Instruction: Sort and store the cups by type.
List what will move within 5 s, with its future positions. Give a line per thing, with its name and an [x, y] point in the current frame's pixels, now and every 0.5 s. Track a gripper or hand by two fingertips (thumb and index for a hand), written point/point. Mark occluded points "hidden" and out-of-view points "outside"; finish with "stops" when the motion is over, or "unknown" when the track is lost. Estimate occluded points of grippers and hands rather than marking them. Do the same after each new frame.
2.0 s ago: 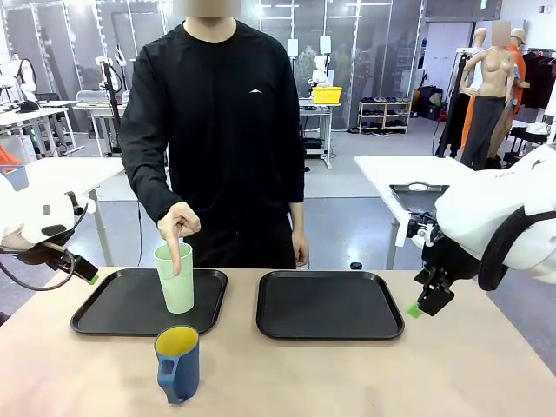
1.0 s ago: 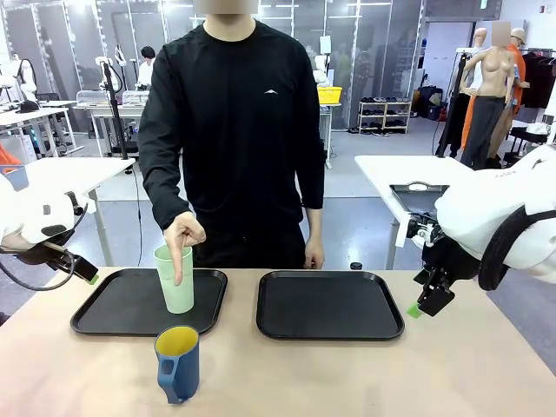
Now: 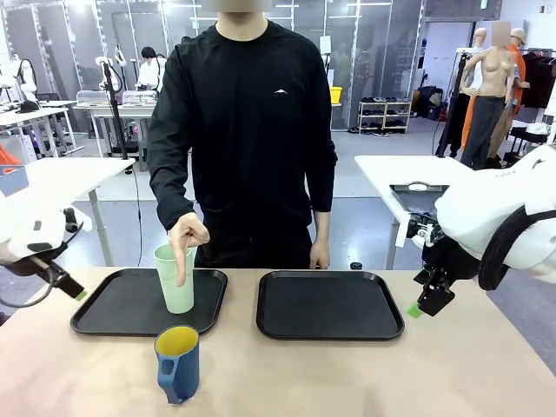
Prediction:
robot's left gripper: [81, 296]/[56, 275] [58, 321]/[46, 294] [36, 338]/[39, 306] [32, 337]/[35, 306] [39, 340]/[43, 309] [26, 375]/[39, 338] [16, 384]/[32, 343] [25, 364]/[46, 324] [25, 372]/[49, 332] [27, 374]/[51, 334] [70, 362]/[93, 326]

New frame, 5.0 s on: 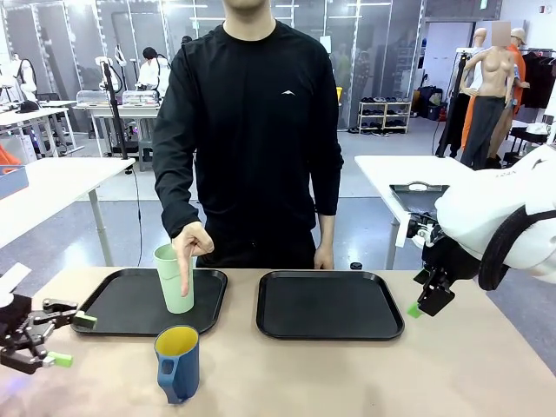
blue mug with yellow interior: [177, 364] [177, 364] [177, 364] [177, 364] [177, 364] [177, 364] [180, 363] [184, 363] [186, 365] [190, 363] [201, 355]
hand on the left: [194, 251]/[184, 295] [196, 249]/[188, 293] [197, 249]/[189, 293] [198, 249]/[191, 292] [199, 249]/[193, 292] [201, 248]/[195, 292] [200, 248]/[195, 291] [200, 248]/[195, 291] [206, 219]/[193, 229] [201, 251]/[195, 258] [198, 261]/[195, 268]
robot's left gripper: [70, 362]/[93, 326] [109, 366]/[132, 331] [116, 365]/[139, 331] [121, 362]/[143, 328] [146, 366]/[170, 334] [154, 376]/[180, 343] [165, 375]/[191, 343] [174, 374]/[200, 343] [183, 383]/[211, 351] [191, 381]/[217, 352] [201, 377]/[214, 362]

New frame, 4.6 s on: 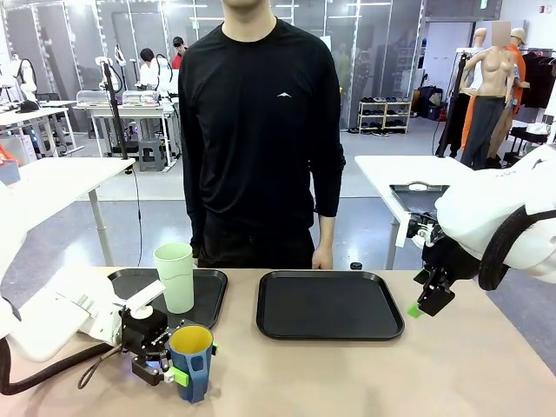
blue mug with yellow interior: [191, 362] [203, 353] [215, 343] [246, 338] [258, 330] [265, 324] [282, 308] [295, 297] [300, 296] [305, 295] [308, 295]
robot's left gripper: [192, 380]/[217, 353] [197, 379]/[215, 359] [208, 363]/[229, 338] [257, 356]/[268, 331] [266, 346]/[274, 322] [271, 340]/[277, 316] [293, 320]/[294, 298] [308, 302]/[305, 282] [313, 293]/[307, 275] [318, 295]/[310, 277] [321, 304]/[313, 283]

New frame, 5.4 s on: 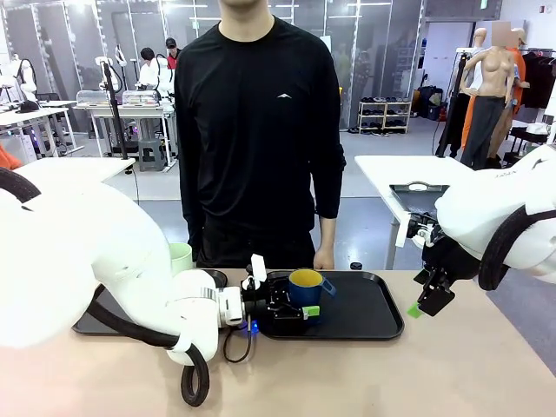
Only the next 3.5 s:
light green cup: [175, 278] [172, 277] [164, 276] stops
robot's left gripper: [320, 310]/[311, 286] [313, 310]/[303, 286] [304, 314]/[293, 289] [299, 312]/[286, 288] [290, 316]/[276, 292] [271, 327]/[257, 301] [245, 339]/[233, 311] [250, 339]/[238, 313]

